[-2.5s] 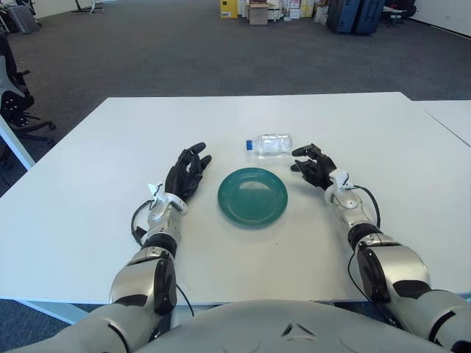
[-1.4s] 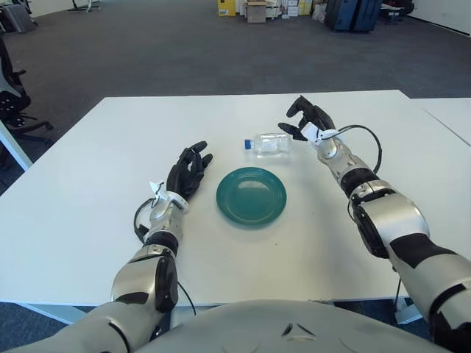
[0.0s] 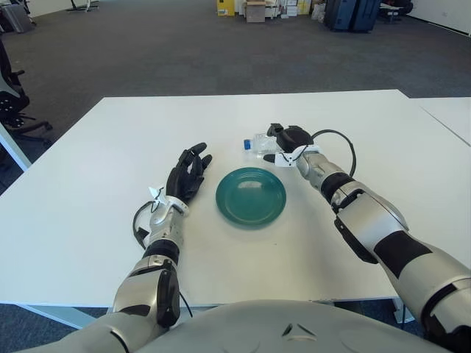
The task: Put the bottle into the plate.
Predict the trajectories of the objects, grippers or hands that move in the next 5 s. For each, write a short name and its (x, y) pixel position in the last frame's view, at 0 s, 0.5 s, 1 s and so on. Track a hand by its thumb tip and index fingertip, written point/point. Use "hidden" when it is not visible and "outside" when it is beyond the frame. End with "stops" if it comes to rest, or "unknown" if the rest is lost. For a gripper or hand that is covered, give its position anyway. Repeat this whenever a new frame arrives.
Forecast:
clear plastic bottle with blue cap: (269, 144) (268, 142) (269, 142) (269, 142) (270, 142) (288, 141) (293, 143) (296, 145) (299, 147) (297, 145) (301, 147)
hand on the right: (264, 157)/(269, 134) (266, 165)/(267, 135) (266, 165)/(268, 134) (267, 165)/(268, 134) (269, 165)/(269, 135) (304, 170)/(291, 143) (315, 173)/(298, 138) (324, 175)/(304, 132) (331, 176)/(308, 125) (319, 164)/(303, 117) (296, 155)/(283, 115)

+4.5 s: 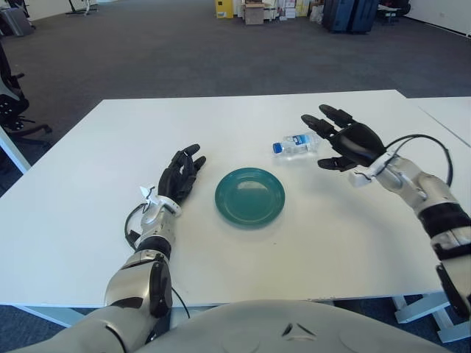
hand on the left: (205, 157)/(198, 146) (205, 156)/(199, 145) (205, 155)/(199, 144) (206, 155)/(199, 144) (206, 156)/(199, 145) (206, 156)/(199, 145) (206, 156)/(199, 145) (205, 157)/(199, 146) (203, 157)/(197, 147) (198, 160)/(192, 151) (195, 164)/(189, 157)
hand on the right: (319, 163)/(302, 117) (295, 155)/(283, 115) (284, 160)/(275, 123) (286, 161)/(280, 126) (287, 162)/(285, 128) (289, 162)/(289, 129) (292, 157)/(293, 125) (294, 153)/(296, 121) (292, 155)/(295, 125) (290, 159)/(293, 130) (288, 165)/(291, 132)

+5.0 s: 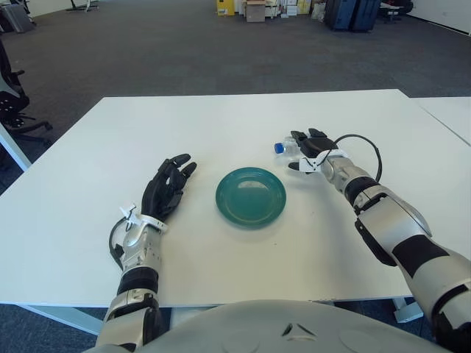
clear plastic bottle with blue cap: (300, 146) (300, 147) (300, 147) (301, 149) (304, 156) (305, 156) (305, 157) (305, 156) (299, 133) (285, 113) (276, 120)
hand on the left: (195, 164)/(189, 157) (194, 166)/(186, 158) (193, 168)/(185, 160) (191, 167)/(185, 159) (187, 165)/(183, 156) (182, 163)/(180, 153) (180, 162)/(178, 152) (180, 161)/(177, 151) (182, 160)/(178, 149) (184, 158)/(181, 148) (187, 158)/(184, 147)
hand on the right: (288, 165)/(291, 132) (289, 167)/(292, 133) (289, 169)/(292, 134) (290, 170)/(293, 137) (292, 168)/(296, 142) (292, 168)/(295, 143) (293, 168)/(295, 143) (293, 168)/(295, 143) (289, 149)/(286, 123) (278, 135)/(269, 105) (271, 143)/(258, 114)

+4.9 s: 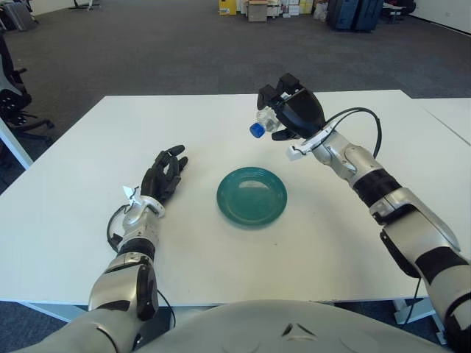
clear plastic bottle with blue cap: (278, 113) (269, 146) (272, 165) (265, 176) (260, 183) (257, 186) (255, 189) (253, 193) (254, 195) stops
hand on the left: (186, 158)/(183, 147) (191, 157)/(188, 146) (192, 157)/(189, 146) (193, 157)/(191, 146) (194, 157)/(191, 146) stops
hand on the right: (272, 137)/(260, 107) (267, 168)/(250, 140) (269, 186)/(253, 158) (261, 197)/(246, 168) (255, 204)/(240, 175) (252, 207)/(237, 178) (252, 209)/(234, 180) (253, 213)/(232, 180) (255, 213)/(228, 173) (261, 206)/(232, 160) (287, 174)/(275, 129)

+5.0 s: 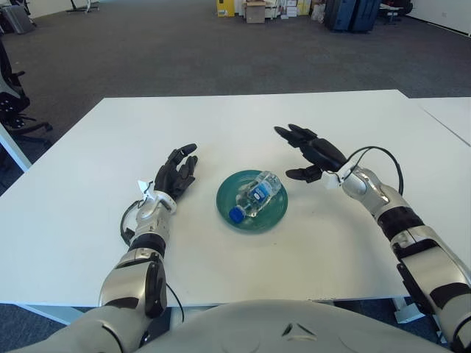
hand on the right: (287, 174)/(275, 129) (316, 150)/(322, 135) (325, 152)/(330, 138) (319, 154)/(327, 140) (315, 156)/(323, 142) (311, 157)/(318, 143) (309, 157)/(316, 144) (308, 157)/(314, 144) (306, 157)/(311, 144) (303, 157)/(307, 144) (297, 156)/(300, 144)

